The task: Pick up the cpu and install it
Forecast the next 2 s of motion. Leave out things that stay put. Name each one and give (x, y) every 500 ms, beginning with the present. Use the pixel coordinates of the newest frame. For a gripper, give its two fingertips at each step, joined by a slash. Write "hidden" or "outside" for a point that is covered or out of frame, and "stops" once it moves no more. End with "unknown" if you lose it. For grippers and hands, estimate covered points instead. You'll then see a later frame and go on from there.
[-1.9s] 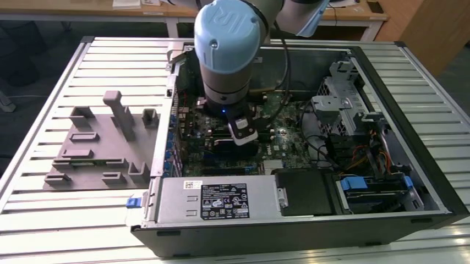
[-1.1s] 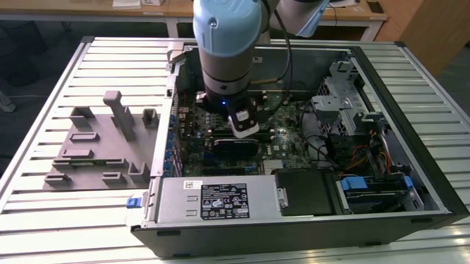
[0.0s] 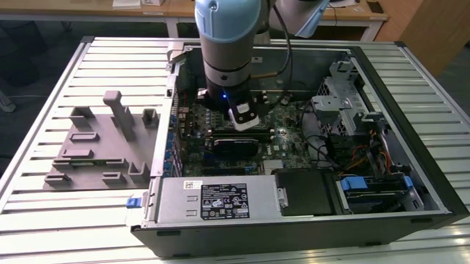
gripper: (228, 117)/(228, 117) (229, 113)/(229, 113) (232, 113)/(232, 112) (237, 113)/(237, 113) (241, 114)/(241, 114)

